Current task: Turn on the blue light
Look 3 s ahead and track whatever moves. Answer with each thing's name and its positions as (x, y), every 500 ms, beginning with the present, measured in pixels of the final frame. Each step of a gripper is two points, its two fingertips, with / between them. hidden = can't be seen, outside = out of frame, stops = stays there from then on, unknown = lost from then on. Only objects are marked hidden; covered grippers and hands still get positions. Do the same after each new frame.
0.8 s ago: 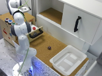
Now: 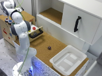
gripper: (13, 15)/(9, 17) (12, 16)/(10, 17) (12, 18)/(11, 18) (12, 18)/(12, 18) (14, 14)/(14, 14) (21, 15)/(17, 16) (27, 18)/(21, 19)

